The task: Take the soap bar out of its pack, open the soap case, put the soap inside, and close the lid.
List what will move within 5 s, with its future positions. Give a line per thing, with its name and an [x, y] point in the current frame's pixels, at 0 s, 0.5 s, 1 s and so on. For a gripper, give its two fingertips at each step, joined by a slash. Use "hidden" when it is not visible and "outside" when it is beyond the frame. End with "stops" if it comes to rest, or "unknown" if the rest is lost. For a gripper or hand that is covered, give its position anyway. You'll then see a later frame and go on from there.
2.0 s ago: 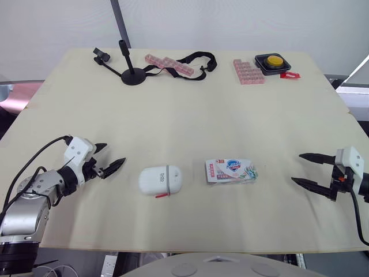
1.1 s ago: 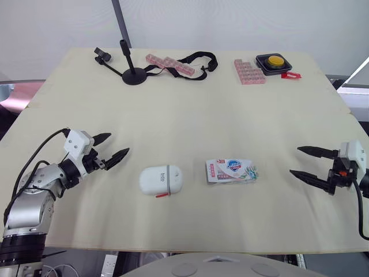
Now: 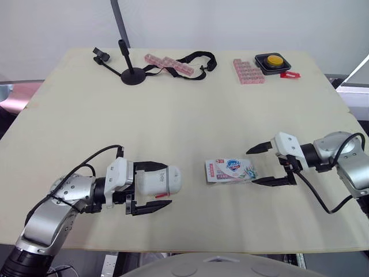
printed soap pack: [231, 171] [231, 171] [229, 171] [229, 172] [229, 171] [229, 172] [230, 168] [254, 158] [277, 148] [295, 137] [304, 123]
left gripper: [168, 166]/[172, 201] [170, 167]/[175, 202] [170, 168]/[175, 203] [170, 168]/[176, 203] [170, 168]/[176, 202] [171, 168]/[176, 203] [159, 167]/[163, 200] [154, 164]/[158, 197] [148, 161]/[153, 194] [145, 159]/[151, 191] [147, 158]/[154, 190]
right gripper: [246, 153]/[251, 182] [241, 158]/[247, 186] [243, 159]/[243, 180] [242, 159]/[243, 180] [243, 160]/[243, 178] [244, 160]/[243, 176] [245, 152]/[245, 170] [271, 147]/[268, 162] [296, 141]/[290, 155] [314, 135]/[306, 145] [321, 129]/[310, 131]

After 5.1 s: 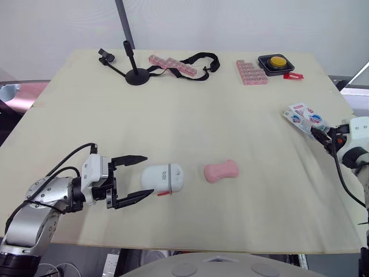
printed soap pack: [306, 121] [303, 125] stops
white soap case body: [156, 179] [156, 179] [156, 179] [156, 179] [156, 179] [157, 181] [157, 178] [158, 178] [158, 178] [159, 175] [164, 169]
white soap case lid: [177, 178] [177, 178] [177, 178] [177, 178] [177, 178] [176, 176] [178, 175] [178, 175] [178, 175] [179, 173] [185, 167]
left gripper: [148, 158]/[154, 190] [149, 156]/[155, 188] [147, 154]/[154, 184] [147, 158]/[153, 187] [152, 160]/[156, 190] [152, 170]/[152, 200] [155, 166]/[156, 194] [156, 166]/[159, 194] [157, 164]/[160, 192] [158, 163]/[160, 189] [164, 154]/[165, 183]
right gripper: [323, 128]/[311, 129] [323, 130]/[302, 138] [302, 123]/[292, 148] [256, 165]/[263, 200] [253, 167]/[260, 201] [252, 166]/[259, 200] [253, 166]/[259, 200] [253, 166]/[259, 199] [251, 163]/[257, 196] [253, 163]/[257, 196] [245, 153]/[246, 179]

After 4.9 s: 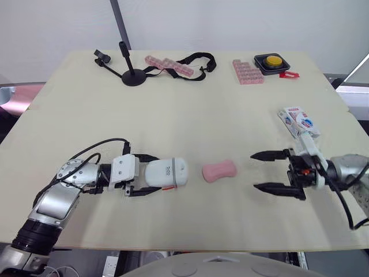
printed soap pack: [300, 125] [308, 128] [308, 128] [308, 128] [308, 128] [309, 128] [310, 128] [308, 128] [308, 128] [308, 128] [305, 126]
white soap case body: [161, 173] [178, 150] [180, 151] [182, 151] [184, 152] [184, 153] stops
white soap case lid: [181, 171] [201, 149] [203, 150] [205, 151] [211, 151] [229, 151] [247, 151] [280, 139] [279, 143] stops
left gripper: [160, 159]/[162, 188] [178, 135]/[179, 165] [180, 135]/[181, 166] [182, 136]/[183, 166] [183, 136]/[185, 167] [183, 138]/[185, 168] [182, 139]/[185, 168] [181, 140]/[185, 169] stops
right gripper: [250, 156]/[253, 185] [222, 141]/[217, 152] [219, 144]/[212, 153] [216, 146]/[206, 154] [217, 148]/[206, 155] [235, 148]/[225, 154] [254, 148]/[244, 154] [285, 135]/[277, 146] [286, 138]/[276, 150] [287, 134]/[277, 149] [284, 144]/[278, 169]

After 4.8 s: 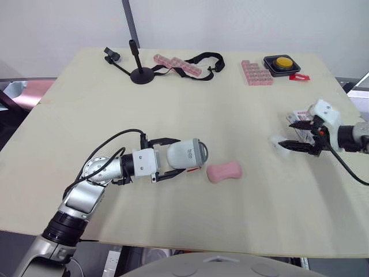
printed soap pack: [308, 128] [300, 125] stops
white soap case body: [184, 154] [181, 156] [174, 159] [170, 164] [167, 168] [169, 166] [168, 167] [167, 168] [159, 169] [151, 170] [143, 171]
grey ribbed soap tray: [190, 154] [186, 156] [179, 160] [176, 166] [174, 170] [176, 169] [181, 171] [185, 173] stops
left gripper: [181, 140]/[186, 169] [178, 143]/[182, 171] [172, 147]/[174, 173] [169, 152]/[168, 178] [167, 155]/[164, 182] [169, 154]/[166, 179] [168, 154]/[164, 180] [167, 155]/[163, 181] [159, 156]/[155, 181] [151, 156]/[148, 182] [144, 156]/[140, 183]
right gripper: [289, 125]/[278, 143] [276, 173]/[279, 207] [265, 171]/[268, 205] [263, 170]/[266, 203] [261, 169]/[263, 201] [259, 168]/[261, 199] [259, 169]/[261, 200] [259, 170]/[260, 201] [259, 169]/[261, 200] stops

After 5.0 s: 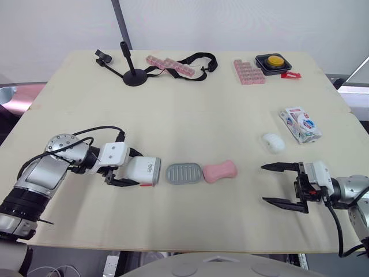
pink soap bar: [220, 171] [220, 171] [220, 171] [220, 171] [220, 171] [220, 171] [220, 171] [219, 170] [218, 169] [195, 163] [184, 169]
left gripper: [144, 156]/[140, 183] [142, 157]/[137, 184] [140, 157]/[134, 186] [140, 155]/[136, 184] [142, 150]/[141, 182] [137, 156]/[136, 189] [134, 161]/[135, 194] [137, 159]/[139, 192] [138, 158]/[141, 191] [135, 154]/[138, 185] [137, 153]/[141, 185]
right gripper: [261, 167]/[262, 198] [258, 167]/[260, 199] [256, 168]/[259, 201] [247, 162]/[250, 195] [232, 154]/[236, 186] [222, 155]/[227, 184] [214, 155]/[219, 183] [213, 160]/[217, 180] [211, 162]/[216, 177] [189, 155]/[192, 172] [178, 160]/[179, 177]

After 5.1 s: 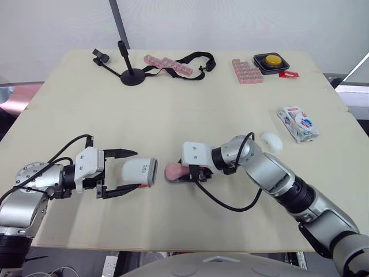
left gripper: [138, 153]/[141, 185] [138, 152]/[142, 182] [140, 152]/[143, 183] [139, 151]/[143, 182] [135, 151]/[138, 181] [133, 154]/[133, 183] [138, 157]/[135, 186] [142, 158]/[141, 186] stops
right gripper: [177, 162]/[178, 178] [177, 161]/[178, 177] [177, 152]/[178, 179] [216, 154]/[217, 185] [242, 160]/[243, 192] [249, 163]/[250, 195] [250, 162]/[251, 194] [250, 162]/[250, 193] [248, 160]/[250, 192] [234, 158]/[238, 192] [187, 154]/[191, 185]

